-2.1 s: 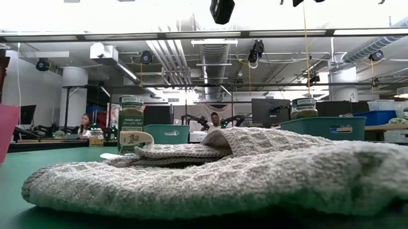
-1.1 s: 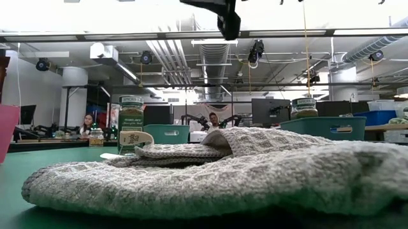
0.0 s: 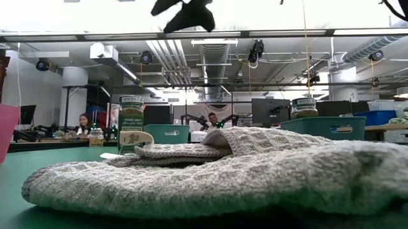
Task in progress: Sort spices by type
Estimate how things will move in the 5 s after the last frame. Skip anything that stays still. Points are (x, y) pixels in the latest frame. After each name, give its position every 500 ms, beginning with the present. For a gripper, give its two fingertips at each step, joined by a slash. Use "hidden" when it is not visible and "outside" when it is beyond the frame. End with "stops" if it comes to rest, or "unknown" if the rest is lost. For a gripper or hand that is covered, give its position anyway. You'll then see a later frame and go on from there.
tall green-labeled spice jar: (131, 126) (131, 126) (131, 126) (131, 126) (131, 126) (130, 126) (186, 89) (241, 52) (302, 40) (321, 88) (320, 113)
robot's right gripper: (159, 14)/(169, 29) (103, 58)/(125, 70) (121, 79)/(145, 85) (124, 85)/(151, 92) (119, 95)/(146, 101) (123, 99)/(140, 103) (131, 66)/(147, 73) (223, 18)/(238, 24) (285, 19)/(298, 28) (307, 61)/(318, 65) (308, 85)/(319, 88)

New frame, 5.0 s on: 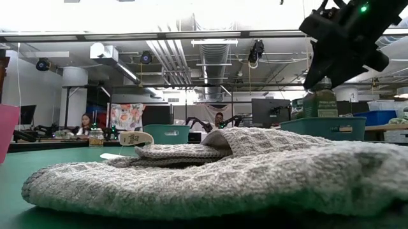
tall green-labeled spice jar: (320, 113) (318, 115) (318, 117) (320, 126) stops
robot's left gripper: outside outside outside outside outside outside outside outside (146, 62)/(149, 61) (113, 102)/(116, 101) (108, 114)/(112, 114)
robot's right gripper: (308, 85)/(319, 88) (306, 87)/(318, 90) (306, 88)/(319, 91) (305, 87)/(320, 92) (301, 76)/(317, 81) (244, 13)/(258, 27) (207, 41)/(216, 49) (227, 60)/(233, 65) (237, 68)/(242, 72) (236, 68)/(242, 72) (232, 65)/(238, 69)

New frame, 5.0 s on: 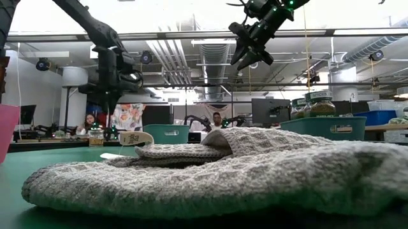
robot's left gripper: (108, 114)/(112, 114) (102, 114)/(110, 115) (97, 113)/(108, 115) (91, 115)/(99, 118) (96, 122)/(96, 122) (95, 125)/(95, 125) (95, 128)/(95, 128) (95, 128)/(95, 128) (97, 124)/(97, 124) (97, 124)/(103, 127) (95, 125)/(104, 128)

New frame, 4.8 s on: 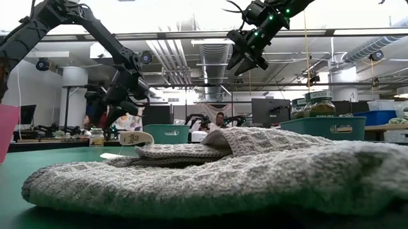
small jar of yellow spice: (97, 137) (97, 137) (98, 137) (98, 137) (98, 137) (99, 137) (99, 137) (99, 137) (100, 137) (113, 130) (134, 117)
robot's left gripper: (95, 125)/(104, 128) (95, 125)/(103, 128) (96, 128)/(103, 129) (96, 125)/(103, 127) (95, 128)/(106, 130) (95, 130)/(105, 132) (96, 131)/(106, 133) (94, 132)/(105, 135) (94, 134)/(104, 137) (94, 135)/(102, 137) (111, 113)/(117, 114)

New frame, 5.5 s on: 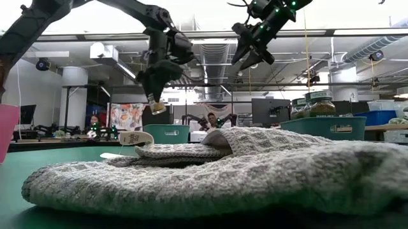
small jar of yellow spice: (156, 104) (161, 116) (163, 131) hidden hidden hidden hidden hidden hidden hidden hidden
robot's left gripper: (149, 102)/(154, 101) (157, 112)/(161, 112) (154, 126)/(158, 126) (158, 130)/(163, 131) (161, 109)/(166, 110) (166, 53)/(171, 48) outside outside outside (98, 17)/(84, 2) (101, 14)/outside
robot's right gripper: (234, 64)/(240, 70) (238, 57)/(245, 63) (238, 56)/(245, 62) (238, 56)/(245, 62) (238, 56)/(245, 62) (230, 41)/(235, 48) outside/(236, 8) (259, 9)/(258, 18) outside/(315, 4) (327, 6)/(316, 15) (321, 60)/(315, 78)

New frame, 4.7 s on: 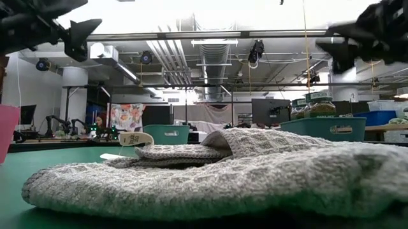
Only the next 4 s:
robot's right gripper: (323, 34)/(312, 46) (321, 63)/(316, 81) stops

